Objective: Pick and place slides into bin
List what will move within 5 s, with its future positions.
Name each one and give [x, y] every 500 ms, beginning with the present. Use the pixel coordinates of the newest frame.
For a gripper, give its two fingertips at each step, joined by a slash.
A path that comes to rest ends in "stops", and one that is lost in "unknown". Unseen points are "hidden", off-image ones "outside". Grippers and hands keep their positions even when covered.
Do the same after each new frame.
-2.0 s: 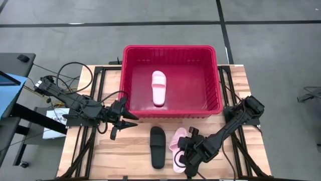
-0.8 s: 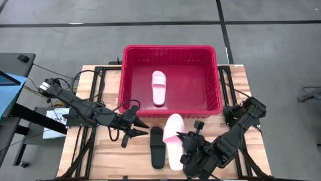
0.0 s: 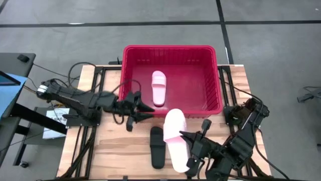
pink slide sandal: [177, 140] [175, 143] [173, 144] [172, 146] [169, 144] [166, 140] [166, 141] [166, 140] [165, 139] [160, 121] [153, 99]
robot's left gripper: [155, 111]/[154, 116] [154, 113]/[151, 116] [157, 119]/[154, 122] [159, 115]/[156, 118] [160, 114]/[156, 119] [160, 115]/[156, 120] [160, 119]/[159, 120] [159, 119]/[159, 120] [159, 119]/[158, 119] [157, 110]/[157, 111] [144, 78]/[144, 79]
robot's right gripper: [179, 132]/[179, 132] [176, 137]/[176, 137] [170, 139]/[170, 138] [172, 141]/[172, 141] [169, 138]/[169, 138] [164, 133]/[164, 133] [164, 135]/[164, 133] [165, 136]/[165, 133] [166, 142]/[166, 130] [177, 146]/[177, 132] [188, 125]/[190, 112]

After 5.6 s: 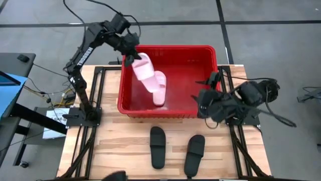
pink slide sandal: [145, 72] [142, 77] [141, 85] stops
robot's left gripper: [142, 59]/[142, 60] [141, 64]/[141, 65] [139, 73]/[139, 73] [143, 73]/[143, 74] [145, 71]/[145, 71] [143, 72]/[143, 72] [144, 71]/[143, 71] [143, 70]/[143, 71] stops
robot's right gripper: [192, 95]/[195, 82] [198, 79]/[203, 67] [199, 73]/[203, 61] [202, 65]/[207, 53] [203, 61]/[209, 50] [204, 58]/[210, 48] stops

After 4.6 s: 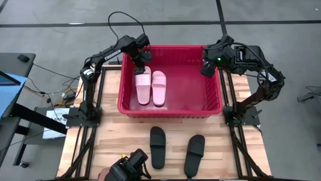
robot's left gripper: [144, 69]/[144, 70] [144, 68]/[144, 70] [144, 66]/[144, 70] [144, 64]/[144, 68] [144, 62]/[144, 66] [143, 62]/[143, 66] [145, 59]/[146, 63] [141, 49]/[140, 55] [132, 60]/[130, 67] [124, 72]/[123, 79] [119, 90]/[117, 96]
robot's right gripper: [203, 57]/[210, 46] [203, 57]/[210, 46] [203, 57]/[210, 46] [203, 57]/[210, 46] [203, 57]/[210, 46] [203, 57]/[210, 46] [202, 59]/[208, 48] [198, 65]/[204, 54] [194, 82]/[199, 71] [195, 101]/[199, 89] [173, 117]/[178, 106]

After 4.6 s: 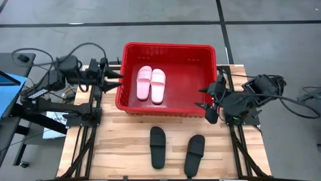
robot's left gripper: [123, 76]/[122, 83] [118, 92]/[116, 98] [121, 98]/[118, 105] stops
robot's right gripper: [195, 104]/[199, 92] [166, 126]/[171, 114] [154, 146]/[157, 133] [162, 148]/[163, 134] [166, 154]/[164, 141] [190, 147]/[191, 136] [193, 145]/[197, 135] [200, 153]/[204, 143] [197, 160]/[200, 150] [200, 160]/[203, 150] [200, 158]/[203, 149]

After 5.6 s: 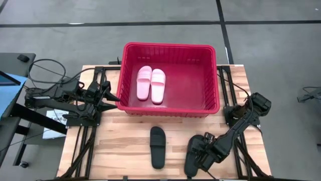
black slide sandal: [194, 155] [196, 152] [195, 151] [193, 157] [190, 156] [186, 156] [178, 152] [175, 129] [173, 105] [172, 81] [173, 70]
robot's left gripper: [120, 101]/[118, 107] [120, 101]/[118, 107] [121, 101]/[118, 107] [121, 101]/[118, 107] [121, 101]/[118, 107] [121, 101]/[118, 107] [121, 102]/[118, 107] [121, 102]/[118, 107] [121, 102]/[118, 107] [120, 98]/[118, 104] [119, 82]/[119, 88]
robot's right gripper: [197, 155]/[200, 146] [198, 150]/[200, 146] [197, 151]/[197, 151] [197, 153]/[197, 153] [195, 150]/[195, 150] [190, 149]/[190, 149] [181, 143]/[181, 143] [175, 127]/[175, 127] [174, 99]/[174, 99] [174, 73]/[174, 73] [175, 63]/[175, 63]

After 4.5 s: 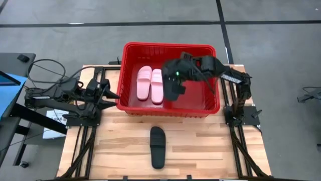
black slide sandal: [172, 81] [173, 70] [173, 71] [173, 70] [174, 67] [176, 66] [180, 67] [174, 76] [174, 79] [174, 81] [174, 82]
robot's left gripper: [120, 98]/[118, 104] [119, 82]/[119, 88] [113, 75]/[114, 81] stops
robot's right gripper: [174, 73]/[174, 73] [175, 63]/[175, 63] [174, 65]/[174, 65] [176, 65]/[176, 65] [176, 61]/[176, 61] [177, 58]/[177, 58] [183, 61]/[183, 61] [175, 71]/[175, 71] [177, 73]/[177, 73] [177, 73]/[177, 73] [176, 77]/[176, 77]

